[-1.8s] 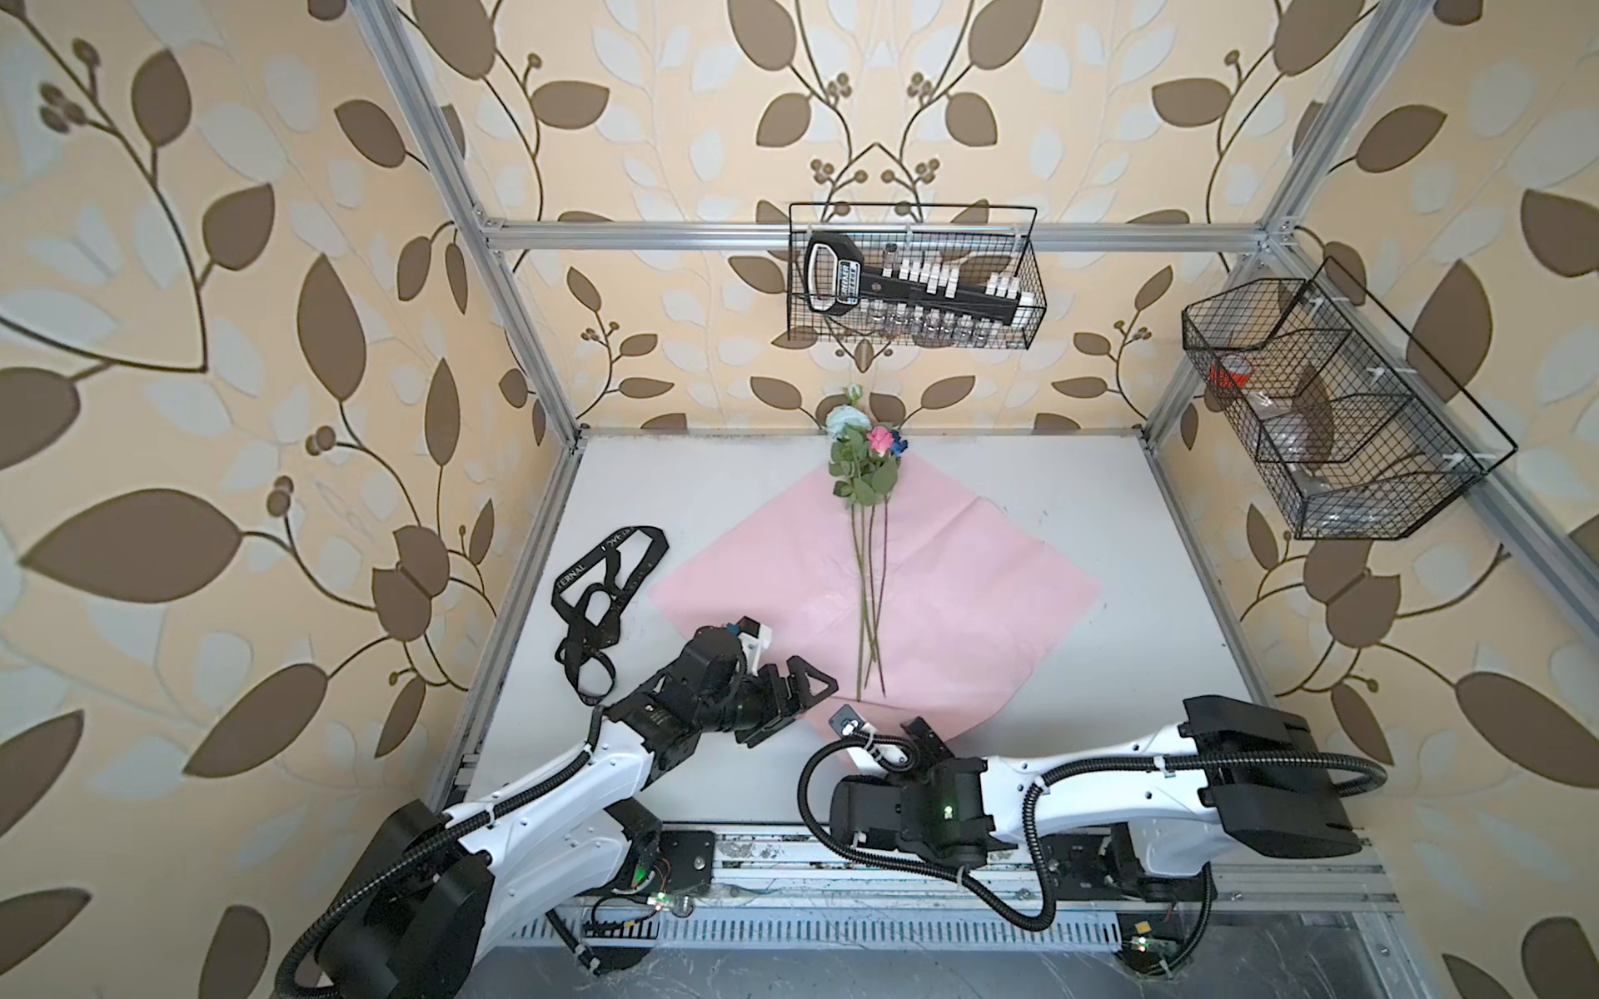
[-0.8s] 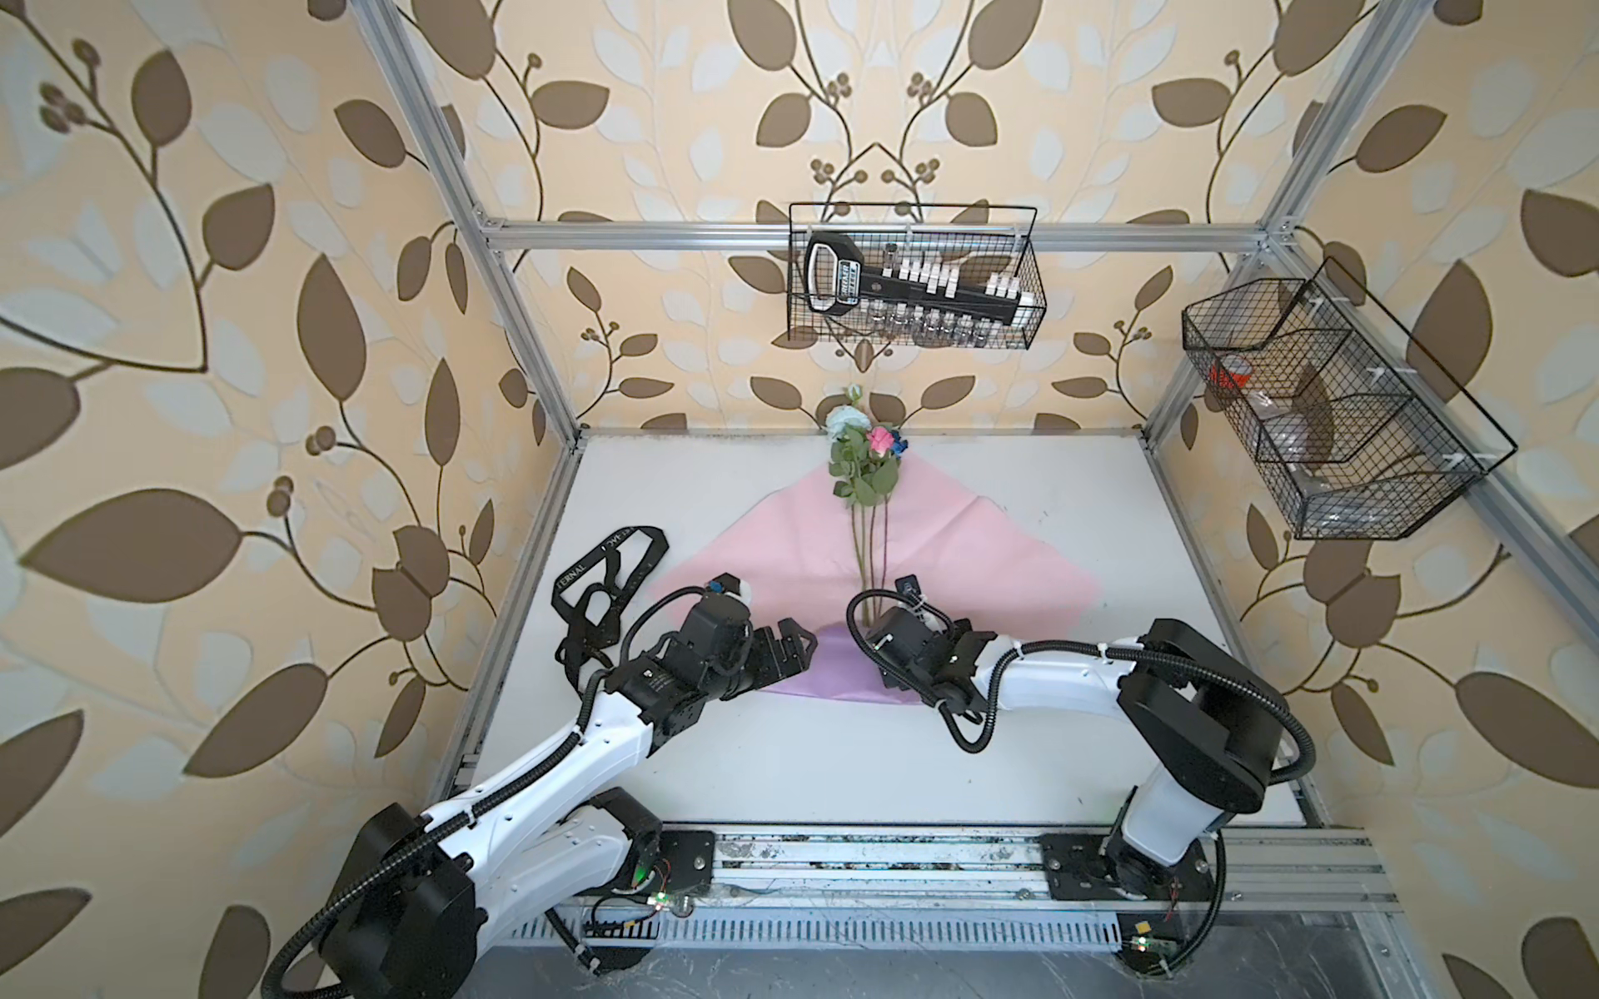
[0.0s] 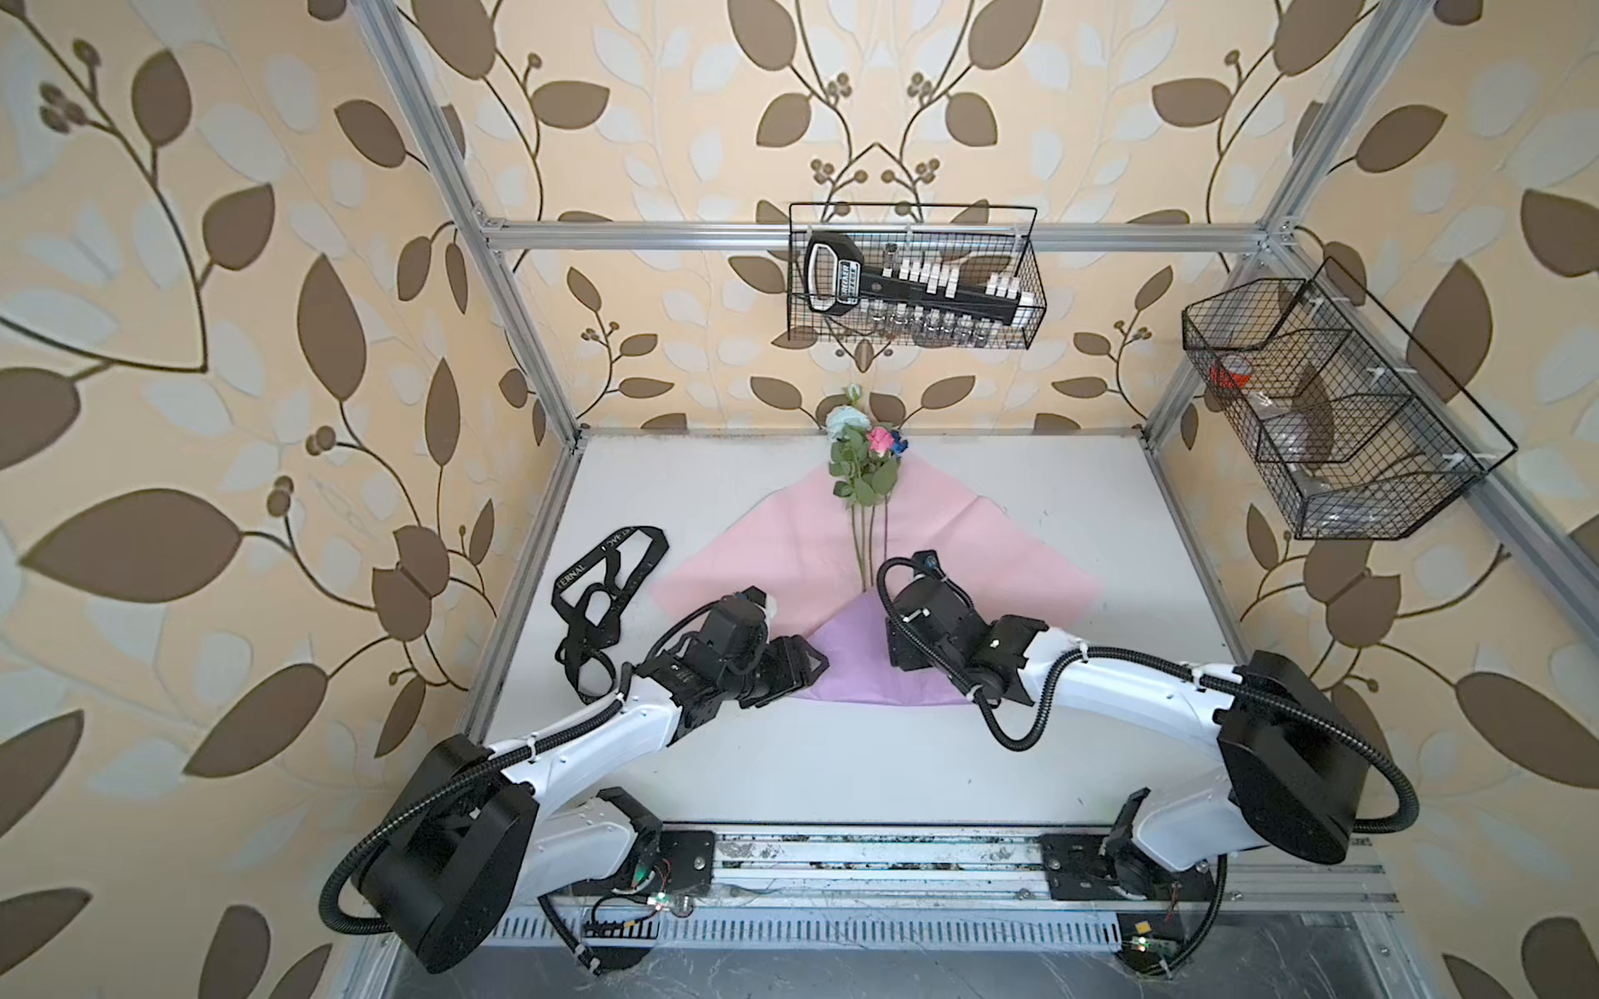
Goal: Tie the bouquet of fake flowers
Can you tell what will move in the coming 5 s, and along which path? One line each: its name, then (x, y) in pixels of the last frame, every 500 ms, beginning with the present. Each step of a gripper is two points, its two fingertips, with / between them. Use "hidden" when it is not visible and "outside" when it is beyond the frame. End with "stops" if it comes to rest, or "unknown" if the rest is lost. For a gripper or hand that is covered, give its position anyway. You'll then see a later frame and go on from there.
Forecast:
robot's left gripper: (799, 673)/(827, 663) (797, 687)/(823, 677) (791, 688)/(817, 678) (785, 693)/(811, 683) (778, 700)/(803, 689) (763, 700)/(797, 685) (703, 663)/(753, 630) (674, 658)/(718, 615) (675, 659)/(718, 615) (678, 659)/(721, 616) (700, 670)/(737, 626)
robot's right gripper: (889, 631)/(932, 624) (883, 679)/(894, 677) (911, 692)/(921, 692) (958, 701)/(972, 704) (992, 696)/(1007, 701) (1012, 687)/(1028, 694) (900, 668)/(923, 658) (804, 741)/(818, 713) (766, 728)/(776, 705) (766, 691)/(767, 689) (775, 684)/(776, 682)

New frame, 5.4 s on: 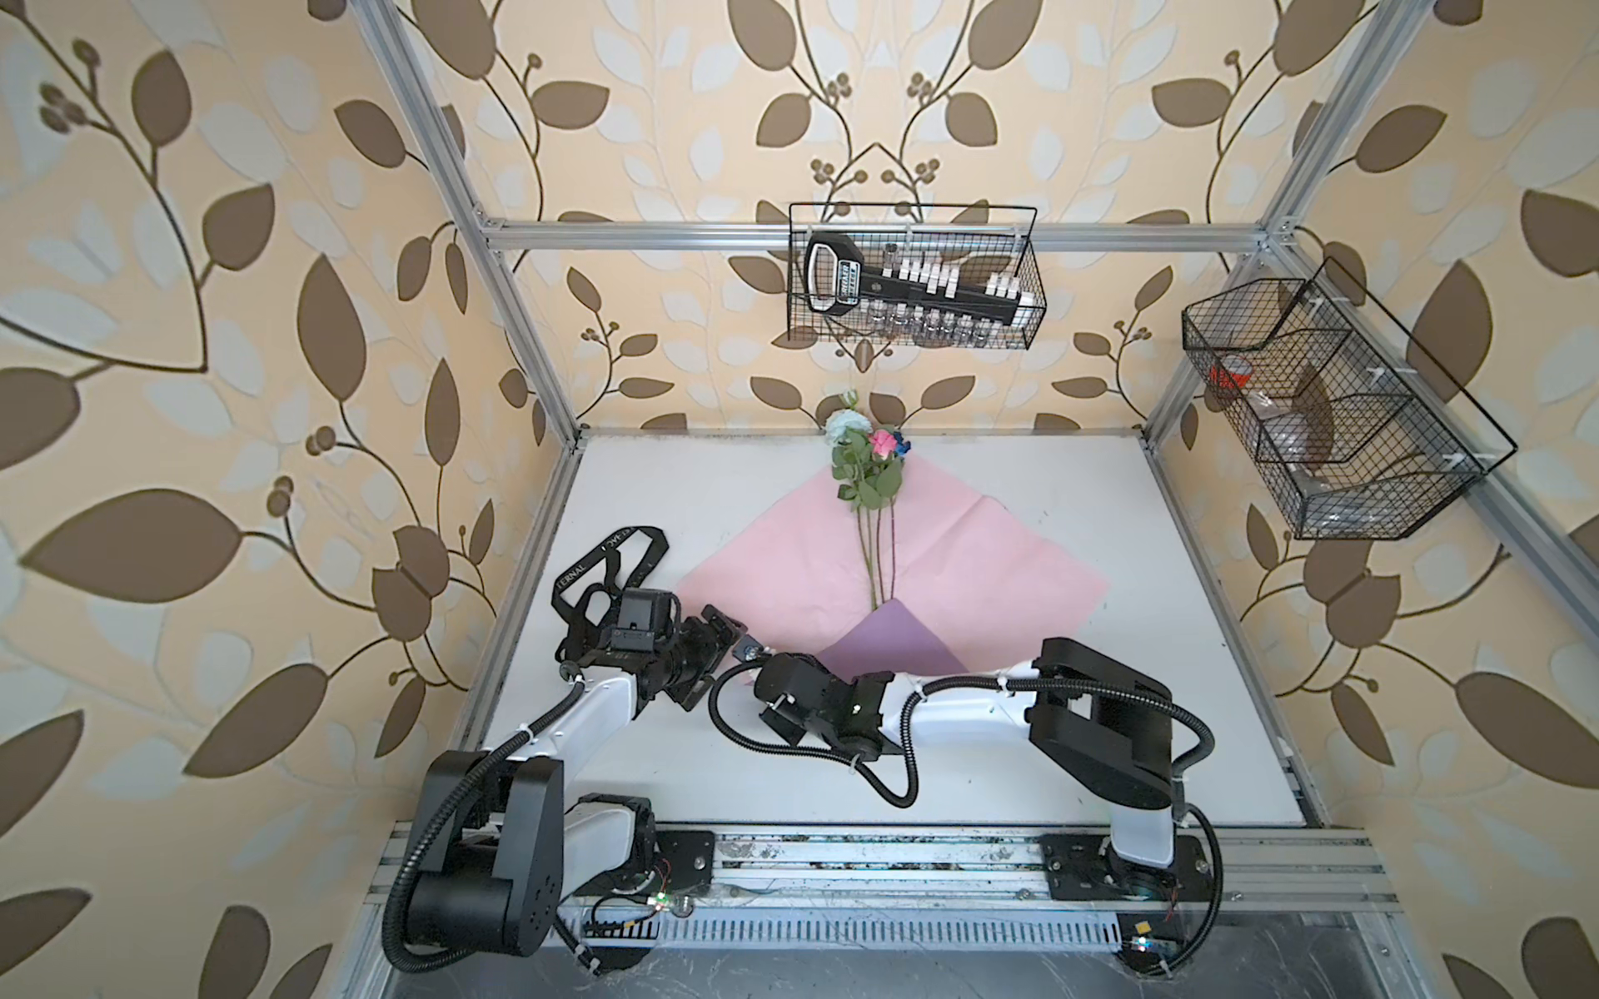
pink and purple wrapping paper: (887, 589) (887, 589) (885, 587) (884, 587) (884, 587) (887, 585) (891, 584) (893, 584) (909, 585) (931, 587) (939, 589)
robot's left gripper: (715, 672)/(746, 629) (717, 650)/(741, 621) (717, 626)/(739, 602) (721, 601)/(726, 598) (725, 603)/(727, 601) (743, 591)/(744, 590) (754, 582)/(756, 581) (759, 583)/(760, 583) (784, 561)/(784, 560) (853, 558)/(853, 558) (909, 585)/(922, 581)
robot's right gripper: (772, 684)/(773, 683) (776, 681)/(778, 679) (775, 682)/(776, 681) (766, 688)/(782, 670) (820, 666)/(822, 665) (828, 700)/(830, 699) (830, 689)/(831, 689) (817, 643)/(819, 643) (849, 596)/(851, 596) (913, 610)/(919, 610) (945, 598)/(955, 599)

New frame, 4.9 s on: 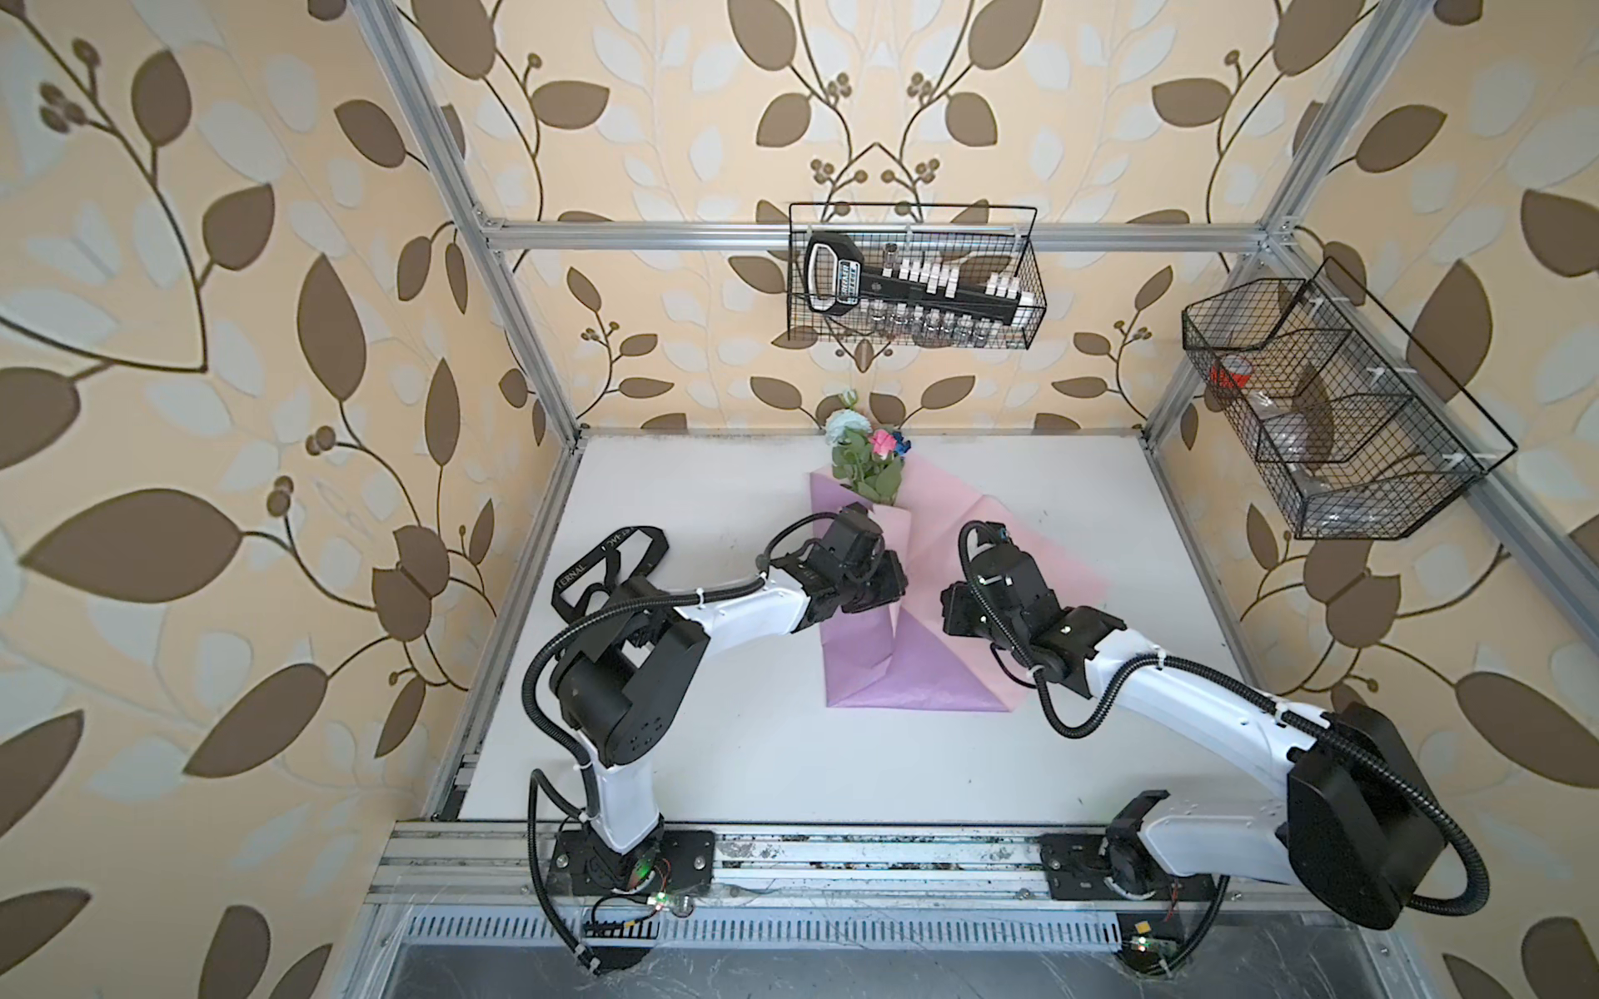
robot's left gripper: (905, 579)/(910, 577) (901, 596)/(940, 586) (854, 616)/(881, 612) (869, 675)/(884, 674) (869, 696)/(881, 695) (852, 681)/(865, 680) (848, 697)/(857, 696) (843, 693)/(854, 691) (838, 666)/(848, 663) (839, 664)/(850, 662) (831, 612)/(841, 608)
robot's right gripper: (942, 597)/(951, 598) (945, 600)/(962, 602) (949, 603)/(971, 605) (918, 625)/(936, 624) (883, 669)/(894, 668) (872, 681)/(878, 680) (888, 690)/(895, 688) (897, 688)/(904, 687) (900, 689)/(906, 688) (909, 660)/(928, 659) (904, 662)/(922, 661)

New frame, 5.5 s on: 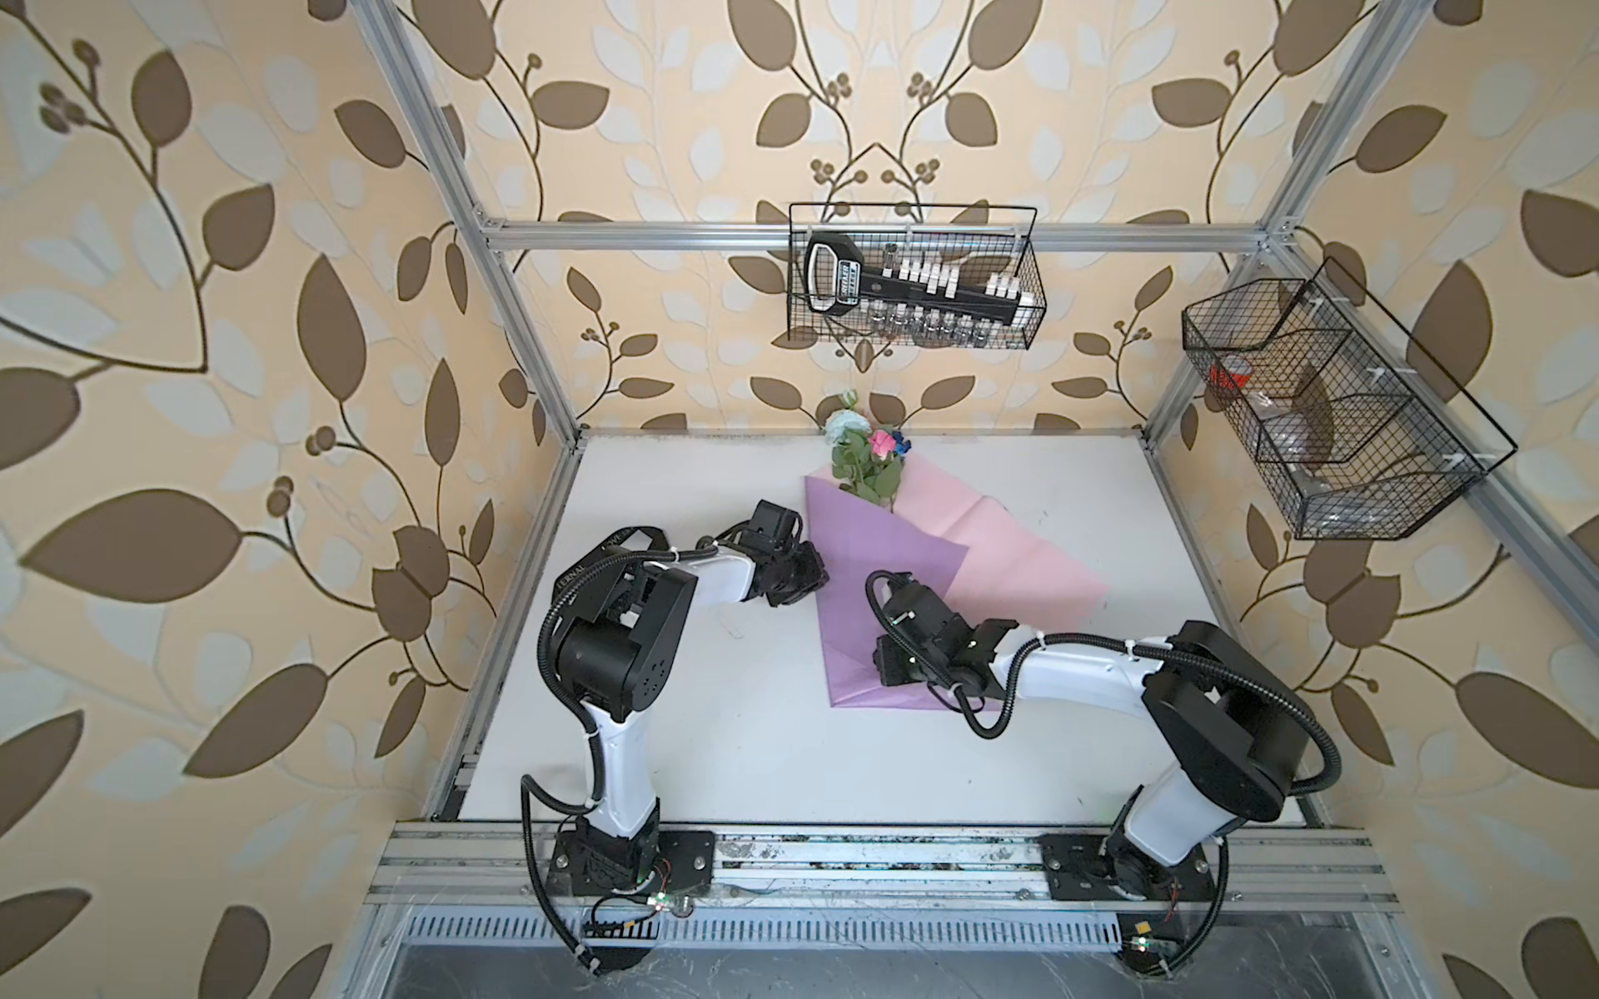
robot's left gripper: (821, 576)/(830, 571) (822, 518)/(830, 513) (813, 481)/(820, 474) (807, 488)/(819, 481) (880, 561)/(895, 560) (889, 638)/(903, 639) (897, 646)/(911, 648) (895, 651)/(909, 652) (891, 662)/(904, 663) (894, 666)/(907, 667) (907, 678)/(920, 682)
robot's right gripper: (875, 659)/(889, 657) (873, 660)/(887, 658) (873, 663)/(885, 661) (866, 647)/(886, 644) (939, 649)/(981, 656) (970, 704)/(1015, 733) (966, 673)/(992, 710) (995, 639)/(1018, 672) (995, 639)/(1008, 649) (991, 617)/(994, 618) (986, 616)/(992, 618)

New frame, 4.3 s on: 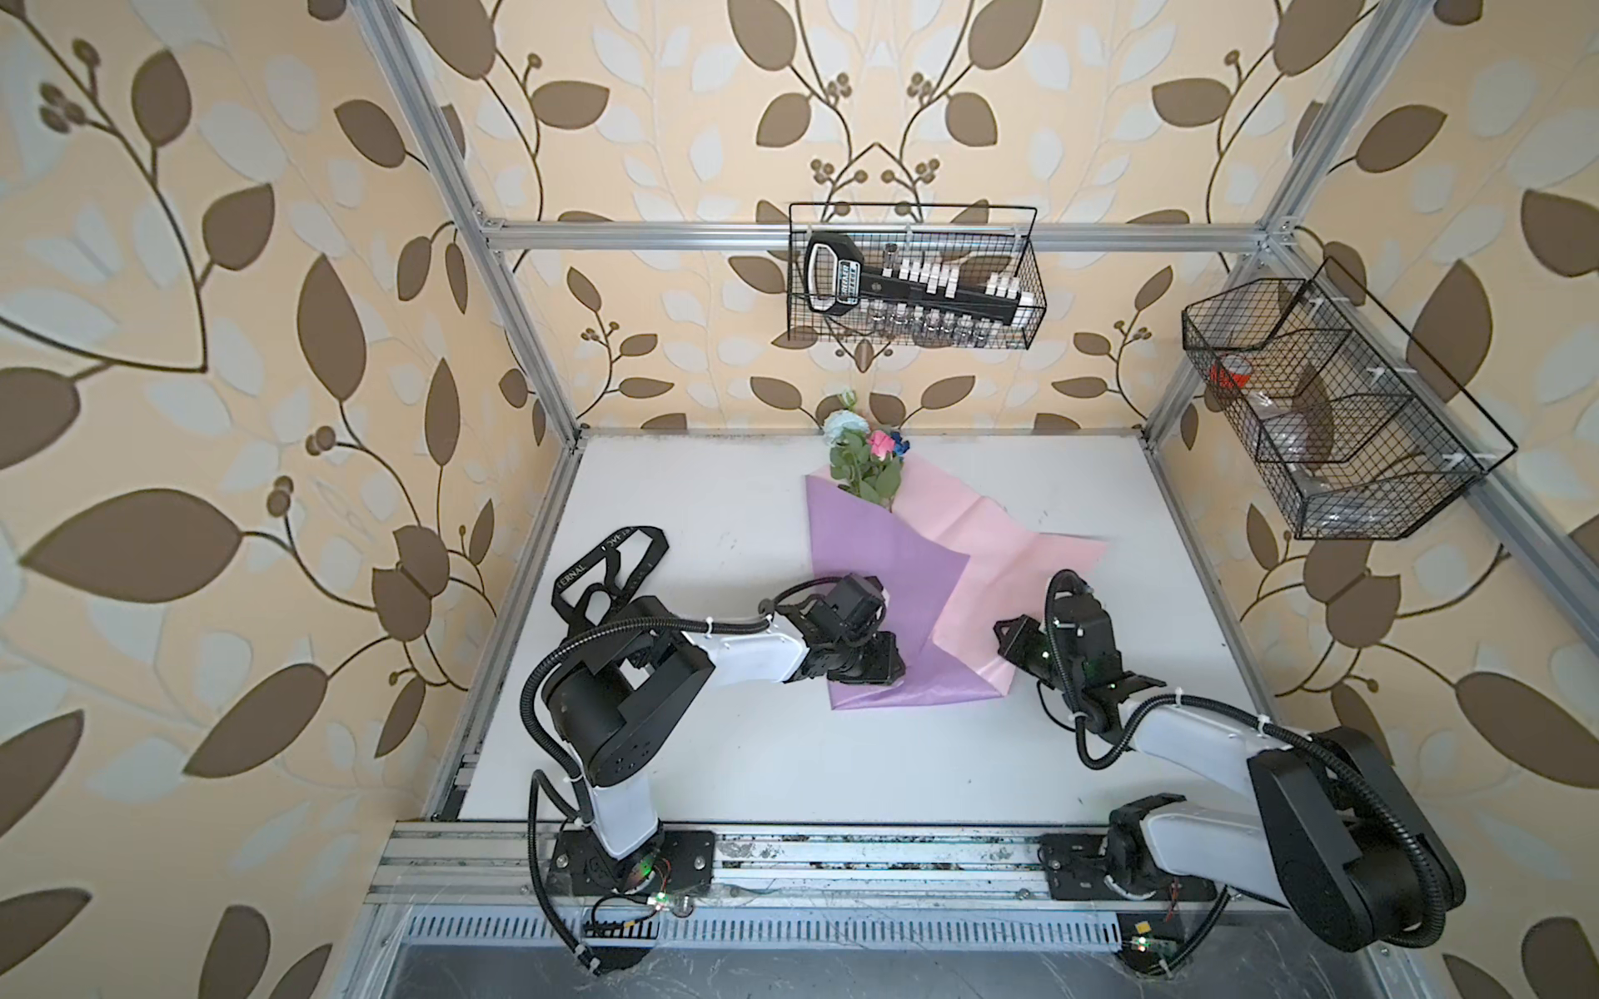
pink and purple wrapping paper: (932, 579) (931, 578) (927, 577) (914, 575) (902, 573) (888, 573) (877, 573) stops
robot's left gripper: (893, 667)/(906, 668) (898, 669)/(911, 670) (910, 681)/(922, 686) (911, 681)/(923, 687) (912, 675)/(923, 678) (867, 666)/(875, 665) (871, 680)/(879, 679) (844, 650)/(859, 647) (783, 518)/(805, 502) (817, 491)/(841, 475) (837, 488)/(837, 488)
robot's right gripper: (996, 626)/(1002, 630) (983, 612)/(988, 614) (990, 618)/(1007, 624) (1023, 603)/(1025, 603) (1002, 563)/(1003, 563) (930, 541)/(931, 541) (865, 542)/(869, 541) (857, 554)/(861, 554) (851, 552)/(855, 551) (845, 549)/(848, 549) (837, 553)/(850, 549)

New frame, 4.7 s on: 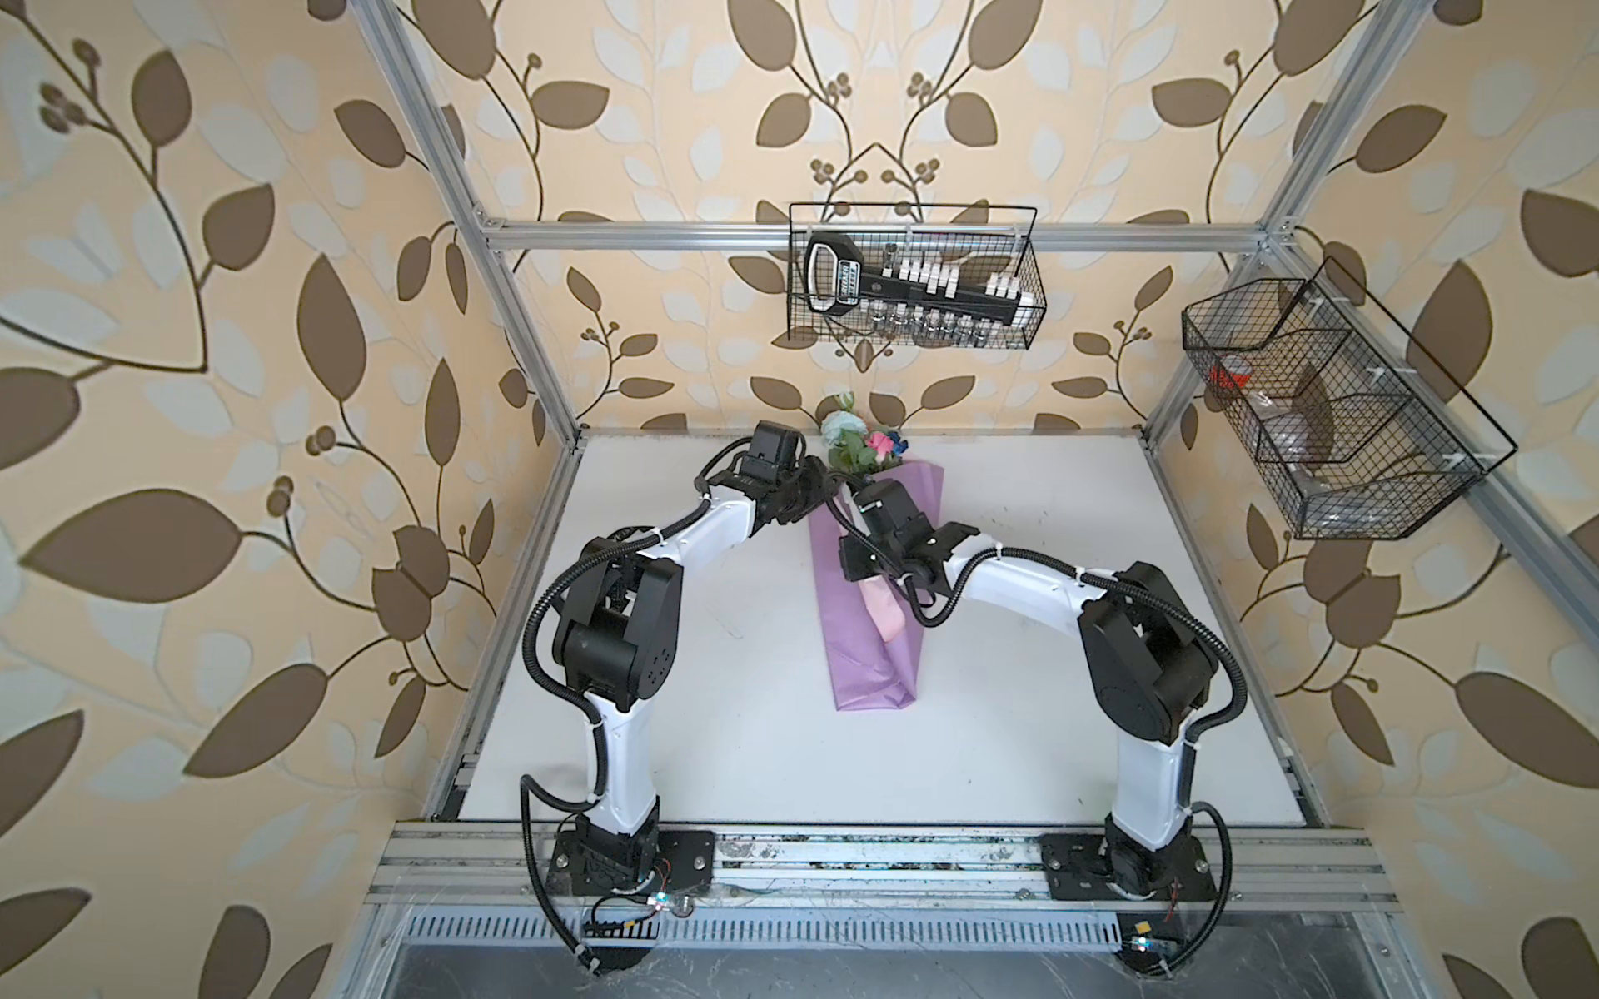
robot's left gripper: (821, 489)/(842, 476) (832, 489)/(832, 489) (831, 478)/(831, 478) (832, 478)/(832, 478) (832, 485)/(832, 485) (834, 495)/(834, 495) (835, 495)/(835, 495) (835, 496)/(835, 496) (835, 501)/(835, 501) stops
robot's right gripper: (844, 550)/(848, 549) (832, 560)/(851, 556) (888, 629)/(920, 621) (867, 683)/(893, 671) (872, 696)/(890, 684) (849, 721)/(878, 697) (862, 708)/(890, 692) (884, 713)/(885, 712) (863, 734)/(891, 711) (863, 682)/(873, 677) (833, 690)/(840, 686)

